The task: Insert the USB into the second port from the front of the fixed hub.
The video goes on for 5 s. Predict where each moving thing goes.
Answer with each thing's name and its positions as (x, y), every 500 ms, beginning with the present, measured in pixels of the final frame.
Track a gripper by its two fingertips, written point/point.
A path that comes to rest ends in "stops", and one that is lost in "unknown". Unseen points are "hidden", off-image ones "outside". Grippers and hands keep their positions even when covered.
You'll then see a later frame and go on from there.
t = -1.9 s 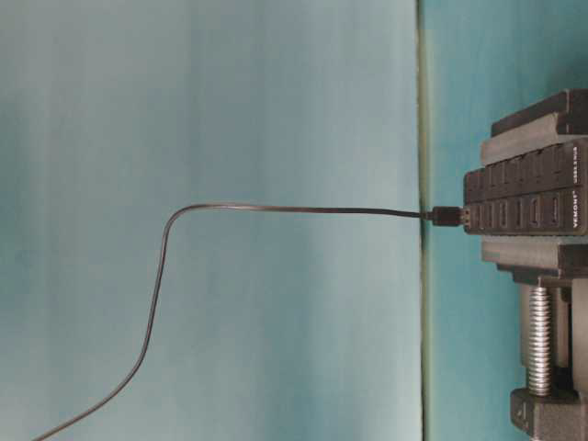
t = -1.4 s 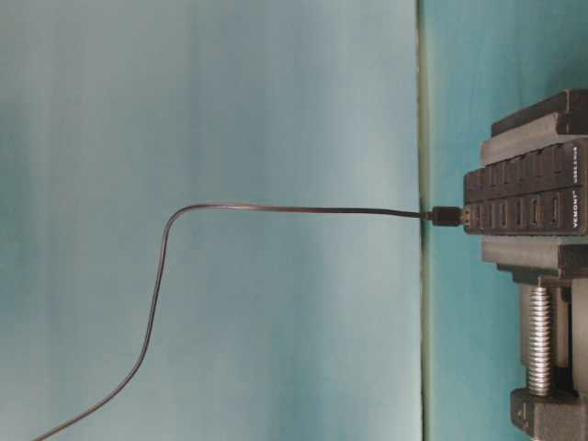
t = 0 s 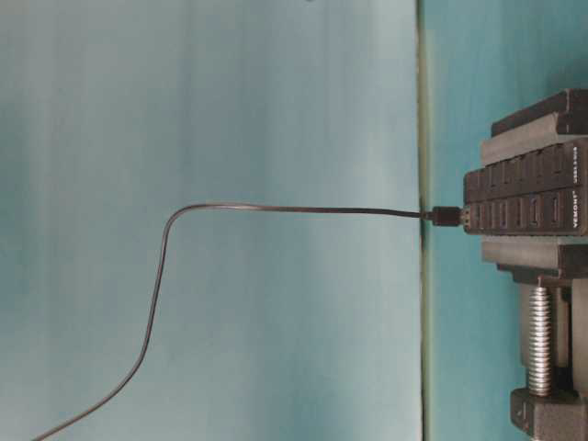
robot's right gripper: outside (366, 70)/(366, 70) (393, 145)/(393, 145) (408, 187)/(408, 187) (412, 198)/(412, 198) (415, 205)/(406, 206) (444, 208)/(401, 213) (454, 233)/(411, 234) (448, 233)/(415, 234) (437, 231)/(429, 231) (430, 235)/(424, 235)

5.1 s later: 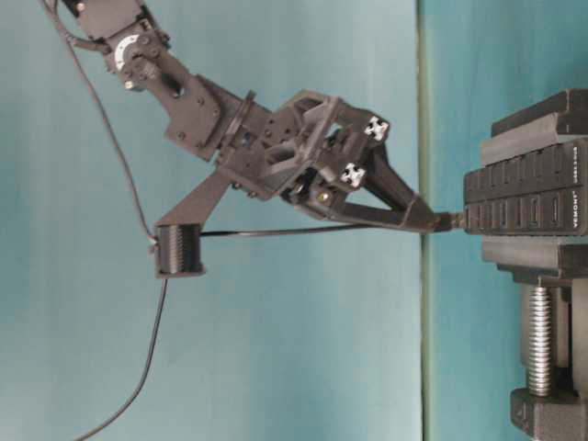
black USB plug with cable: (439, 221) (406, 222) (353, 236) (365, 230) (377, 224) (424, 220) (471, 216) (487, 213) (497, 212) (501, 213) (503, 213)
robot's right gripper: (427, 236)/(421, 236) (388, 236)/(383, 236) (333, 247)/(329, 247) (336, 245)/(332, 245) (362, 235)/(358, 235) (400, 224)/(395, 225) (453, 234)/(446, 235) (469, 230)/(462, 231) (480, 229)/(473, 230) (483, 230)/(476, 232) (488, 230)/(480, 231)

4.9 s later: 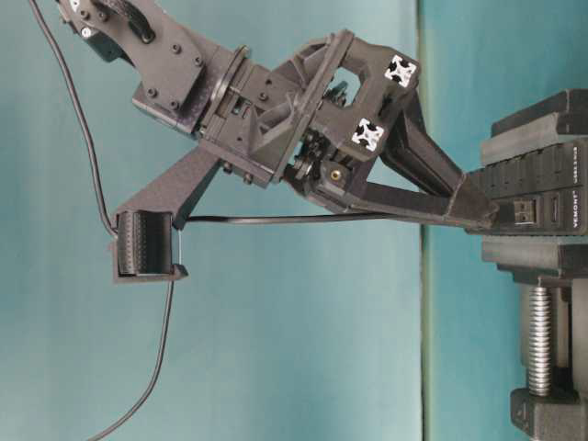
black USB plug with cable: (502, 213) (507, 213) (511, 213) (512, 213) stops
robot's right gripper: (484, 230)/(477, 232) (492, 231)/(485, 232) (501, 230)/(493, 231) (506, 228)/(498, 230) (510, 223)/(502, 224) (520, 215)/(512, 216) (531, 217)/(523, 218) (534, 220)/(525, 221) (527, 232)/(511, 234) (542, 242)/(486, 244) (545, 233)/(488, 237)

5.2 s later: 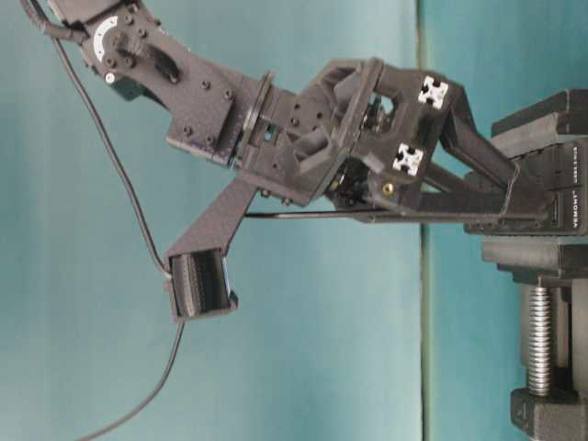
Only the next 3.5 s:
robot's right gripper: (554, 218)/(495, 225) (526, 207)/(472, 216) (493, 190)/(447, 198) (442, 195)/(410, 198) (444, 195)/(412, 197) (445, 195)/(413, 197) (447, 193)/(415, 196) (450, 190)/(417, 193)

